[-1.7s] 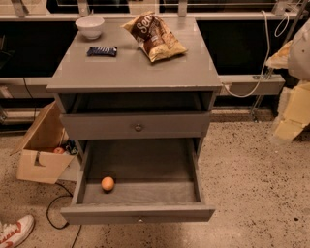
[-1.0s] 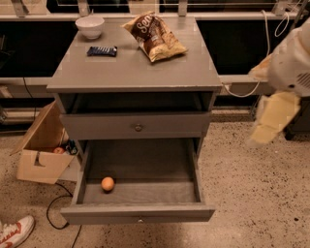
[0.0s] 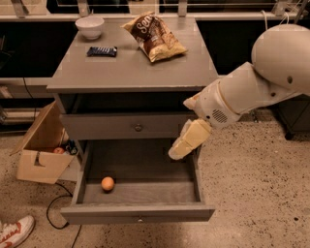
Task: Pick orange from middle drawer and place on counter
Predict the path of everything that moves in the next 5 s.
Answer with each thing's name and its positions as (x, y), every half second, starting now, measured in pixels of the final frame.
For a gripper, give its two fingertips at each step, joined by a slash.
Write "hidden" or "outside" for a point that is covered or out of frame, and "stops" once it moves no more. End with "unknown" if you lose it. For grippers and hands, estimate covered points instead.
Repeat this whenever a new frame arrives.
white gripper with yellow fingers: (172, 155)/(184, 103) (168, 165)/(179, 114) (163, 175)/(175, 126) (153, 190)/(165, 143) (141, 197)/(154, 152) (135, 195)/(149, 152) (132, 191)/(144, 149) (127, 189)/(137, 150) (121, 191)/(129, 153) (115, 195)/(124, 158) (108, 197)/(119, 161)

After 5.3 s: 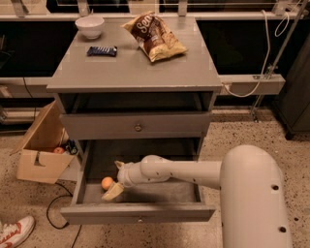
orange: (108, 184) (108, 184) (108, 183) (112, 181) (124, 174) (135, 168) (139, 166) (147, 144) (155, 122) (158, 99) (158, 93)
white gripper with yellow fingers: (104, 199)/(115, 162) (101, 199)/(112, 163) (101, 194)/(109, 170) (107, 187)/(110, 173) (118, 182)/(121, 167) (130, 177)/(132, 161) (135, 175)/(136, 159) (142, 153)/(143, 137) (150, 131)/(150, 116) (153, 109)/(153, 93) (152, 103)/(153, 87)

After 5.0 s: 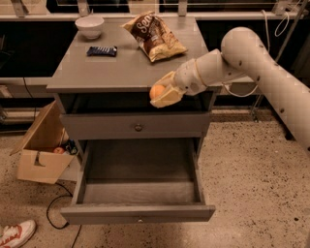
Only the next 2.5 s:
orange: (158, 93) (152, 67) (139, 63) (130, 62) (130, 61) (132, 60)
white gripper with yellow fingers: (152, 103)/(153, 87) (146, 75)/(150, 61) (132, 70)/(139, 57) (123, 69)/(132, 56) (123, 68)/(132, 55) (124, 70)/(139, 47)

